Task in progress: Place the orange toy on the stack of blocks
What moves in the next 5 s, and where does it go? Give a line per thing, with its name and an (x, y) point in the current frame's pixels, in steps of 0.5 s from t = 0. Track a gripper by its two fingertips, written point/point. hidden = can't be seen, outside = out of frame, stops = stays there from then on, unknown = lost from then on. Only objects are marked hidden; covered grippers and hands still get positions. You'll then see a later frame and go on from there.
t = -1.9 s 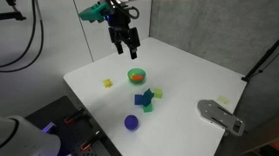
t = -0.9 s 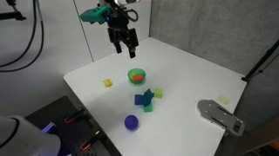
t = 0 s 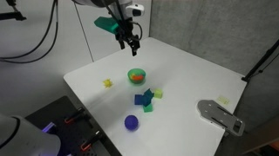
gripper: (134, 56)/(124, 50) (137, 58)/(127, 53) (137, 62)/(128, 57) (139, 67)/(131, 62) (140, 71)/(133, 67) (140, 77)/(133, 72) (140, 79)/(133, 75) (139, 80)/(132, 76) (140, 80)/(133, 75) (140, 79)/(134, 75) (140, 78)/(136, 76)

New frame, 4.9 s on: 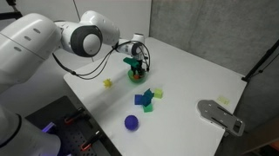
orange toy: (138, 76) (139, 75) (140, 71) (144, 69) (148, 71) (147, 78) (145, 85) (147, 91) (148, 94) (147, 95) (141, 92)
gripper: (140, 79)/(135, 76) (139, 76)/(137, 75) (140, 71)/(139, 70) (143, 67)/(141, 66) (148, 71)/(147, 70) (146, 77)/(145, 76) (144, 86)/(142, 85) (147, 93)/(145, 92) (148, 94)/(146, 92) (148, 93)/(144, 90) (151, 87)/(143, 82)

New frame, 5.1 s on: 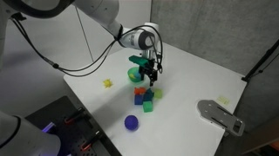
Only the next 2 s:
orange toy: (140, 91) (125, 98) stops
gripper: (151, 86)/(143, 81) (152, 75)/(143, 70) (149, 63)/(140, 58) (140, 55)/(130, 50) (131, 52)/(121, 47)

